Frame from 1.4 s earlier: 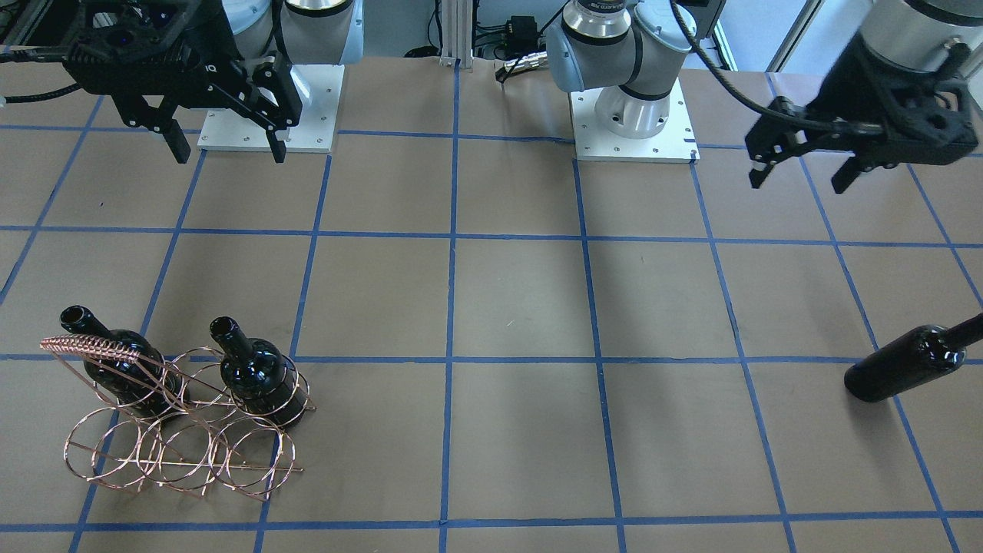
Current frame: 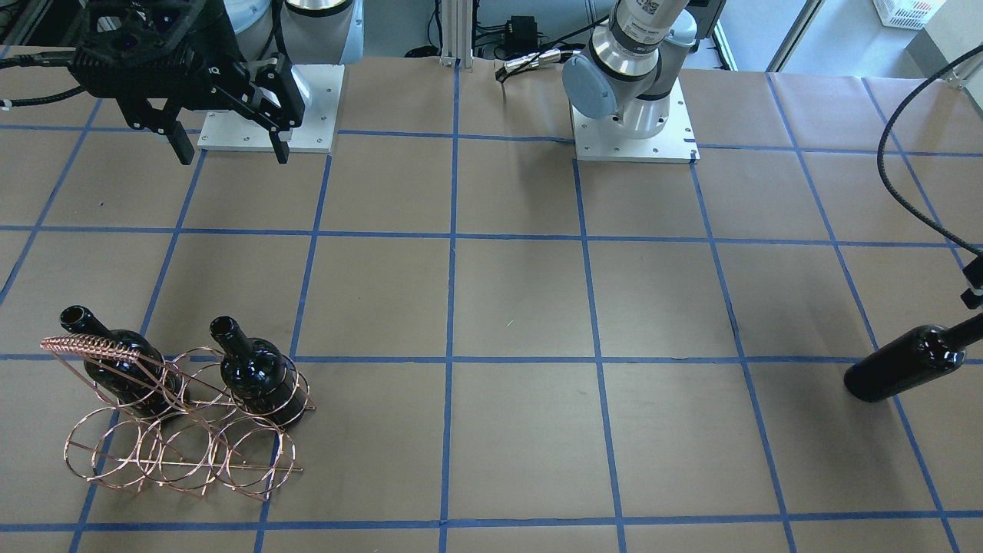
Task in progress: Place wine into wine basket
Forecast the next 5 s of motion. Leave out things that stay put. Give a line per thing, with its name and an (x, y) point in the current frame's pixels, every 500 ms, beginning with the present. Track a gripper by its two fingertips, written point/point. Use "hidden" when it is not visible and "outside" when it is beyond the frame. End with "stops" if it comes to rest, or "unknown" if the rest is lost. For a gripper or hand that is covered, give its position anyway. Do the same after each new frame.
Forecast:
dark wine bottle: (912, 359) (912, 359) (912, 359) (912, 359) (912, 359) (913, 359) (915, 358) (904, 354) (861, 338) (795, 313) (675, 265)
robot's left gripper: outside/(968, 302) outside/(965, 333) outside/(949, 340) outside/(948, 342) outside/(951, 345) (981, 346)/(956, 346) (980, 346)/(958, 346) (981, 344)/(960, 344) (961, 333)/(939, 332) (858, 302)/(835, 299) (718, 256)/(696, 252)

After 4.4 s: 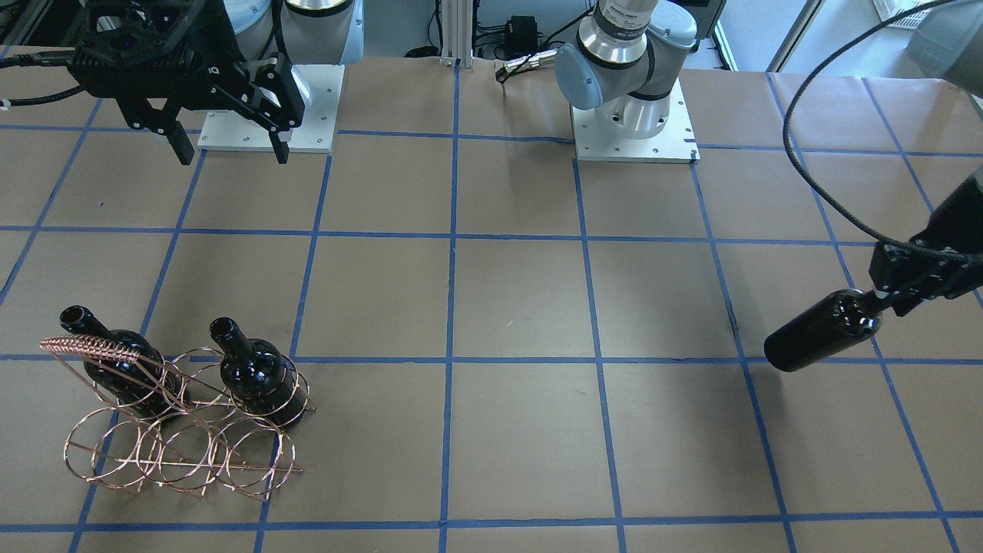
dark wine bottle: (829, 327) (709, 279) (592, 232) (555, 219) (529, 212) (523, 214) (517, 217) (512, 220) stops
robot's left gripper: (893, 313)/(870, 310) (758, 269)/(736, 266) (624, 221)/(602, 218) (556, 189)/(535, 186) (542, 192)/(521, 190) (534, 194)/(514, 192) (529, 197)/(508, 195) (528, 199)/(507, 197) (525, 203)/(504, 201) stops

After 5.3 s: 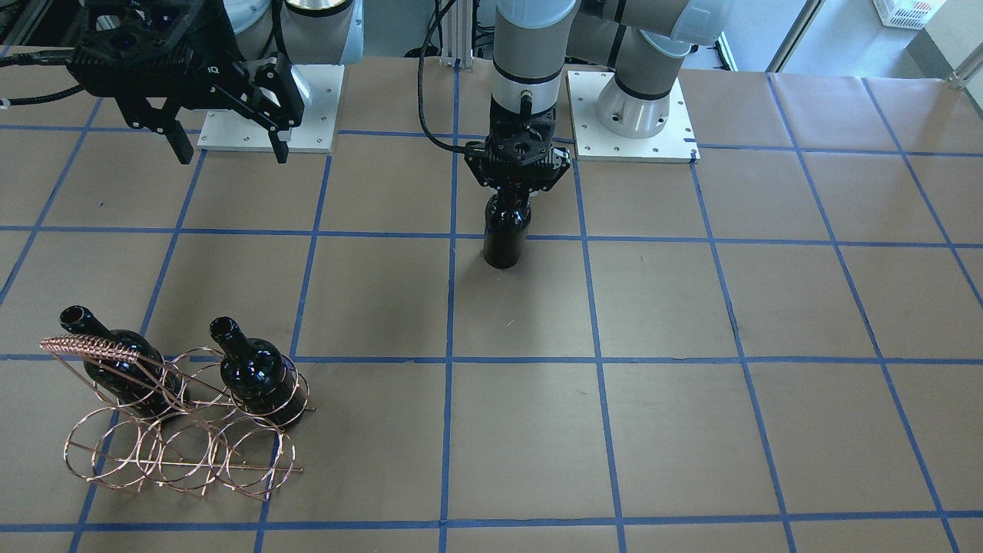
robot's left gripper: (521, 206)/(501, 204) (522, 206)/(502, 205) (526, 205)/(498, 205) (530, 206)/(498, 206) (583, 207)/(517, 207) (702, 190)/(628, 190) (760, 158)/(681, 160) (799, 153)/(718, 157) stops
robot's right gripper: (278, 159)/(188, 158) (280, 160)/(190, 159) (280, 160)/(190, 159) (280, 157)/(190, 156) (285, 159)/(197, 158) (333, 155)/(247, 153) (436, 181)/(359, 172) (520, 186)/(450, 173) (544, 176)/(479, 167) (538, 176)/(477, 172) (537, 180)/(478, 176)

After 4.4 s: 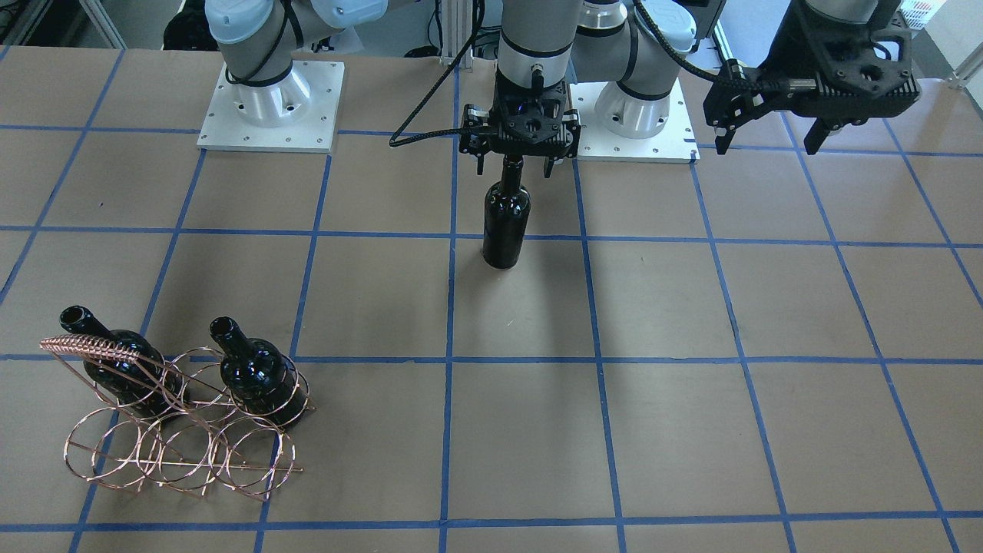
dark wine bottle: (505, 217) (505, 217) (505, 217) (493, 218) (429, 223) (365, 229) (256, 242) (207, 295) (158, 348) (156, 345) (164, 343)
robot's right gripper: (541, 175)/(479, 171) (536, 180)/(476, 176) (535, 180)/(485, 177) (520, 182)/(499, 181) (492, 168)/(469, 167) (370, 176)/(344, 174) (228, 182)/(198, 179) (122, 232)/(89, 228) (105, 303)/(71, 300) (115, 299)/(82, 297) (121, 299)/(88, 296)

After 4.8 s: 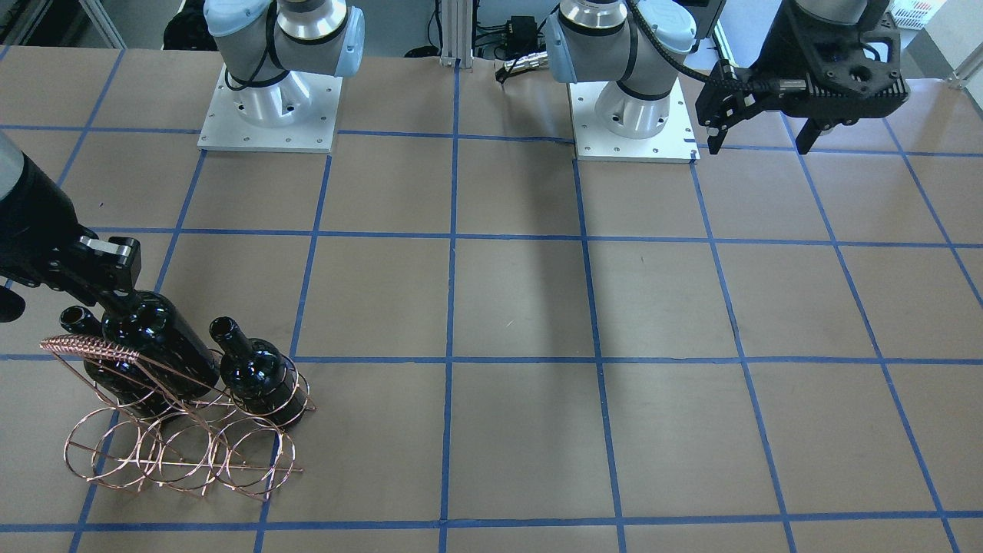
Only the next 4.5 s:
dark wine bottle: (160, 338) (170, 351) (179, 363) (188, 373) stops
robot's left gripper: (795, 150)/(714, 150) (793, 150)/(713, 150) (792, 150)/(712, 150) (791, 149)/(712, 149) (791, 149)/(711, 149) (791, 149)/(711, 149) (792, 149)/(712, 149) (776, 152)/(698, 153) (706, 177)/(629, 175) (692, 190)/(614, 186)
robot's right gripper: (118, 296)/(86, 294) (126, 306)/(94, 304) (143, 336)/(113, 334) (151, 344)/(122, 343) (161, 340)/(102, 339) (162, 276)/(69, 274) (210, 150)/(112, 150) (245, 135)/(148, 139) (269, 149)/(173, 152) (271, 145)/(178, 143)

